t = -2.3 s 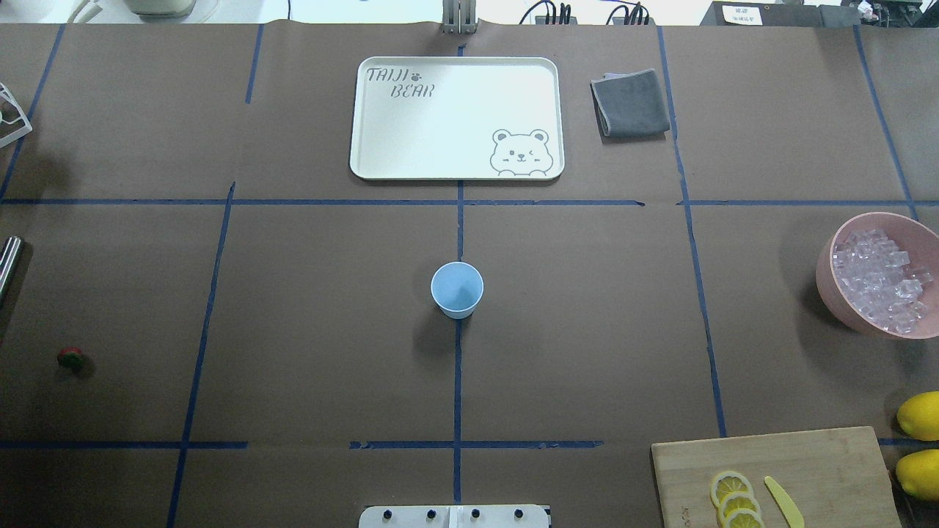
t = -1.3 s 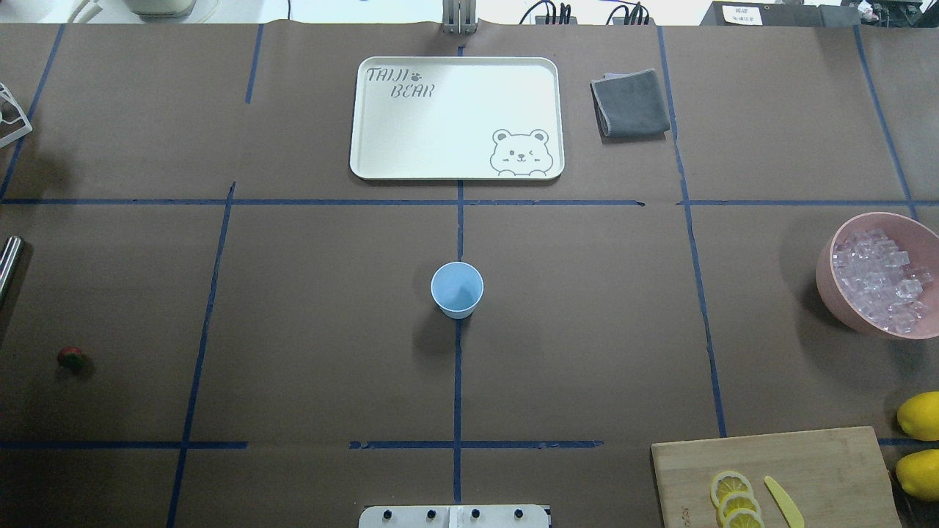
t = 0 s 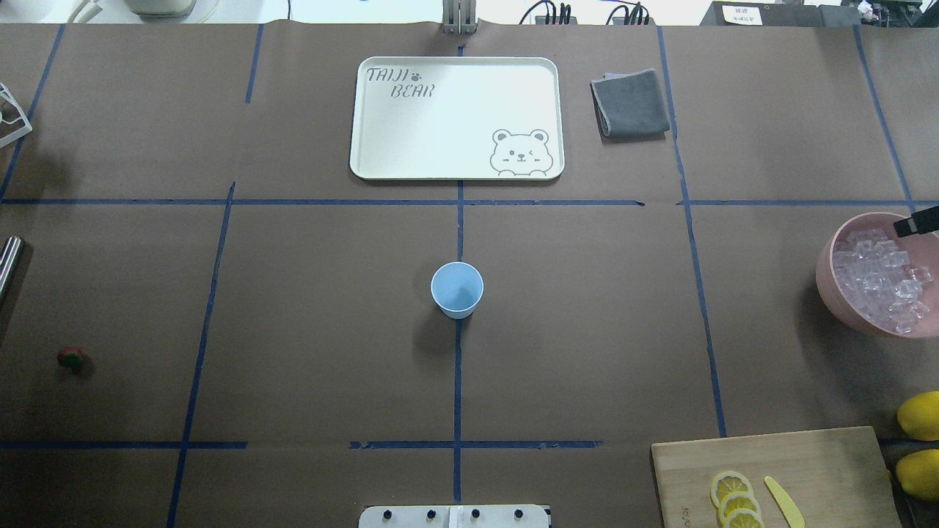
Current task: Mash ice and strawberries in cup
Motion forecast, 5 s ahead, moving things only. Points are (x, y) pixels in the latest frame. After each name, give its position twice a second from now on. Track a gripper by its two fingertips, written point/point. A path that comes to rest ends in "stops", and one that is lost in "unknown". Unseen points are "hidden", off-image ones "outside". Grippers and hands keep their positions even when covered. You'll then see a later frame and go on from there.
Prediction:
clear ice cube: (867, 290) (867, 290) (867, 290) (867, 290) (867, 290) (867, 290) (867, 288) (863, 275) (818, 238) (750, 219) hidden
robot's right gripper: (896, 231)/outside (850, 268)/(900, 259) (848, 280)/(894, 271) (851, 285)/(890, 275) (854, 288)/(889, 278) (855, 289)/(887, 280) (860, 287)/(878, 282) (859, 275)/(873, 271) (823, 222)/(837, 219) (695, 227)/(710, 223) (527, 254)/(544, 252)

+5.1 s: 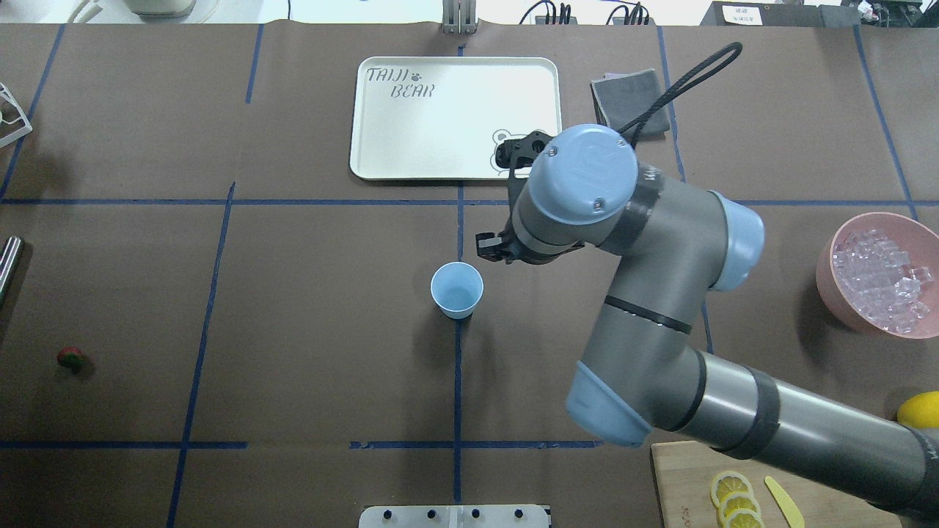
robot's right gripper: (508, 257)/(525, 256) (446, 283)/(464, 282) (432, 288)/(476, 286) (437, 266)/(498, 265) (554, 236)/(613, 227) (772, 221)/(827, 199) (891, 254)/outside (900, 270)/outside (888, 284)/(937, 268) (883, 296)/(927, 282) (888, 296)/(916, 287)

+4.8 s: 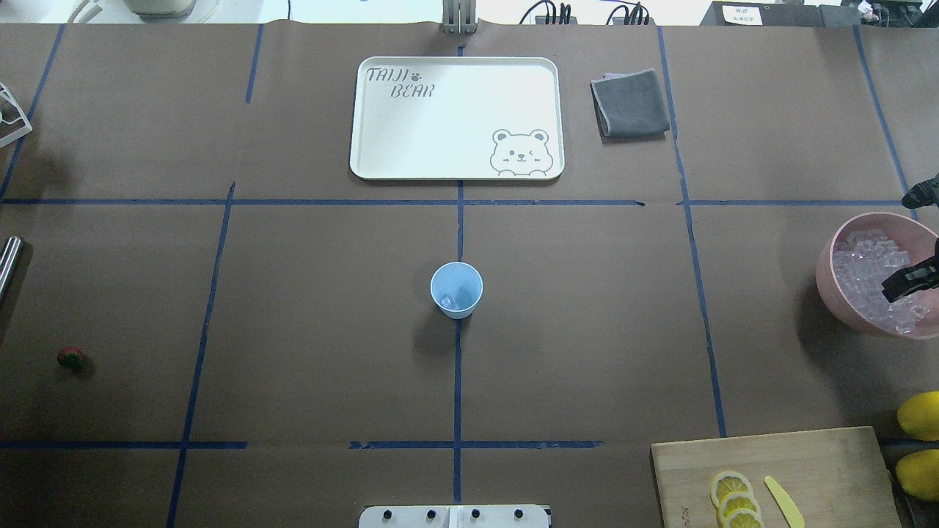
clear ice cube: (905, 290) (903, 293) (900, 272) (839, 224) (697, 220) (532, 250) hidden hidden hidden hidden (461, 298)
robot's right gripper: (884, 297)/(924, 284) (894, 294)/(911, 289) (894, 274)/(912, 268) (832, 221)/(851, 216) (677, 218)/(696, 216) (519, 247)/(538, 247) (446, 267)/(465, 269) (448, 275)/(467, 277) (428, 275)/(483, 279) (458, 239)/(518, 245) (592, 217)/(649, 212)

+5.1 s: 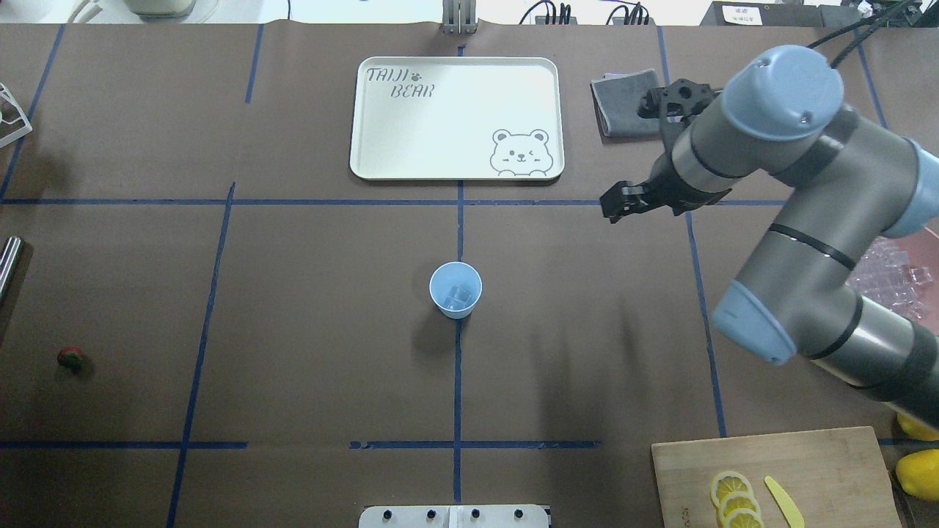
clear ice cube: (894, 260) (894, 260) (894, 260) (894, 260) (894, 260) (891, 261) (890, 250) (889, 234) (786, 190) (609, 217) (488, 253)
robot's right gripper: (616, 217)/(673, 210) (784, 222)/(838, 205) (866, 248)/(916, 234) (878, 252)/(923, 241) (871, 256)/(912, 246) (872, 259)/(907, 250) (883, 259)/(897, 256) (880, 234)/(895, 230) (770, 184)/(787, 182) (590, 212)/(606, 212) (477, 245)/(493, 247)

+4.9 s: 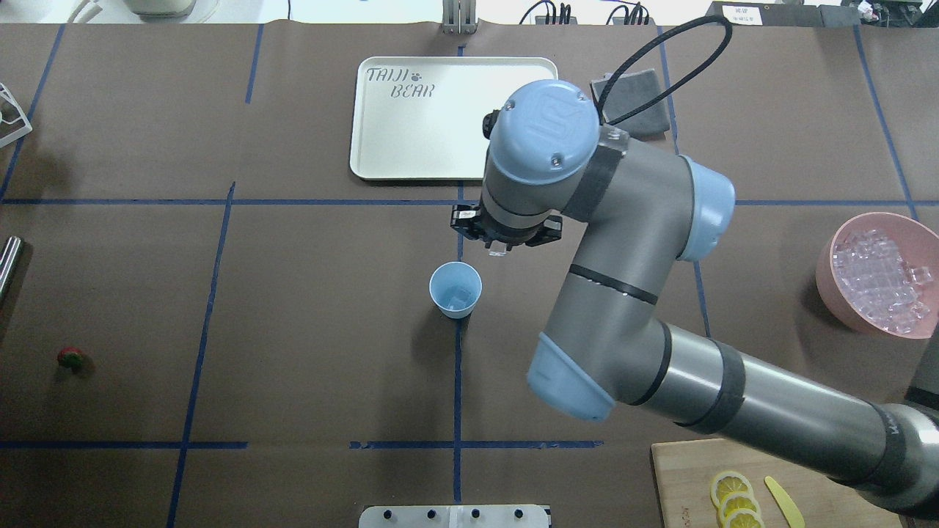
clear ice cube: (497, 248) (458, 280) (456, 290) stops
robot's right gripper: (489, 242)/(506, 243) (442, 268)/(458, 271) (440, 275)/(466, 278) (422, 268)/(484, 273) (471, 215)/(533, 218) (619, 186)/(678, 176) (809, 195)/(866, 175) outside outside stops

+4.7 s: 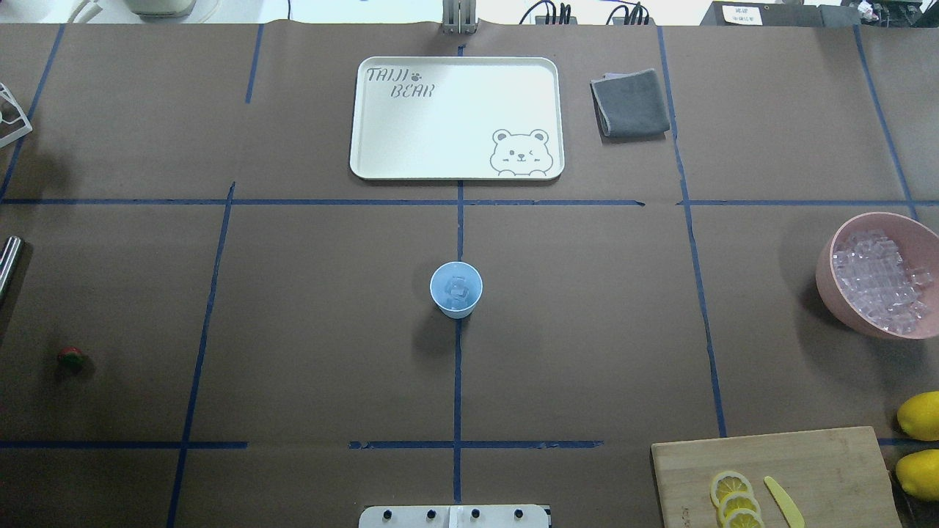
red strawberry: (70, 358) (70, 358) (70, 358) (70, 358) (70, 358) (69, 358) (73, 352) (106, 330) (220, 271) (372, 222) (422, 243)
robot's left gripper: outside outside (14, 307)/(65, 312) (34, 336)/(87, 340) (40, 348)/(89, 352) (56, 349)/(87, 352) (72, 345)/(89, 347) (105, 322)/(124, 323) (212, 263)/(234, 264) (359, 218)/(382, 218) (448, 244)/(470, 244)

